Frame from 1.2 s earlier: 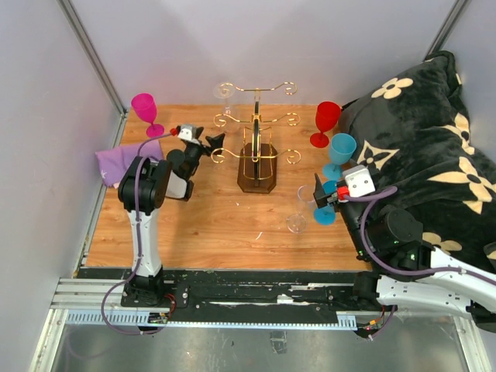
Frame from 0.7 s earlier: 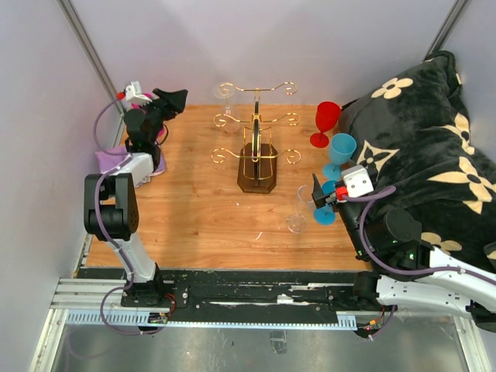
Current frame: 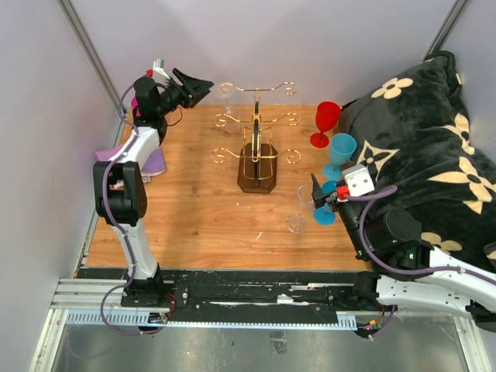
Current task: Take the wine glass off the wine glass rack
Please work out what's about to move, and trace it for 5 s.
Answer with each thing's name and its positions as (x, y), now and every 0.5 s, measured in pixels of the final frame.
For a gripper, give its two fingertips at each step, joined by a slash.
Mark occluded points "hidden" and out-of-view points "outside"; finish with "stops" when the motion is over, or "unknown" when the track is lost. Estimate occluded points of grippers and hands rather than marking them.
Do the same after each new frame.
clear wine glass: (229, 111) (229, 110) (230, 107) (226, 105) (223, 100) (226, 95) (231, 98) (213, 102) (186, 108) (187, 140) (198, 158)
robot's left gripper: (208, 91)/(212, 83) (213, 95)/(216, 88) (219, 88)/(219, 87) (218, 86)/(218, 86) (214, 80)/(214, 79) (219, 71)/(219, 70) (225, 84)/(225, 84) (208, 87)/(208, 87) (181, 92)/(181, 92) (187, 152)/(188, 152) (195, 183)/(195, 183)
robot's right gripper: (311, 172)/(342, 159) (315, 172)/(348, 158) (318, 171)/(351, 158) (319, 171)/(352, 158) (320, 171)/(353, 158) (320, 171)/(352, 159) (315, 173)/(347, 160) (308, 176)/(339, 162) (275, 166)/(307, 146) (250, 132)/(268, 135) (228, 131)/(233, 152)

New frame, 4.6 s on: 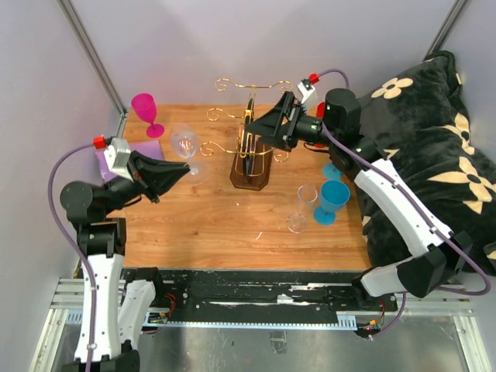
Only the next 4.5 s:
clear wine glass: (188, 151) (201, 160) (207, 170) (207, 170) (206, 170) (212, 179) (223, 210) (227, 200) (228, 201) (229, 206)
robot's left gripper: (189, 164)/(189, 164) (197, 186)/(197, 187) (199, 197)/(200, 198) (200, 199)/(200, 200) (196, 184)/(200, 210) (172, 145)/(193, 178) (153, 120)/(179, 131) (152, 122)/(178, 130) (152, 124)/(179, 132) (154, 126)/(180, 133)
robot's right gripper: (245, 129)/(257, 140) (217, 136)/(223, 159) (206, 138)/(213, 161) (199, 141)/(205, 160) (200, 141)/(204, 158) (201, 157)/(213, 159) (214, 213)/(229, 196) (214, 197)/(231, 183) (214, 200)/(232, 187) (215, 207)/(234, 193)

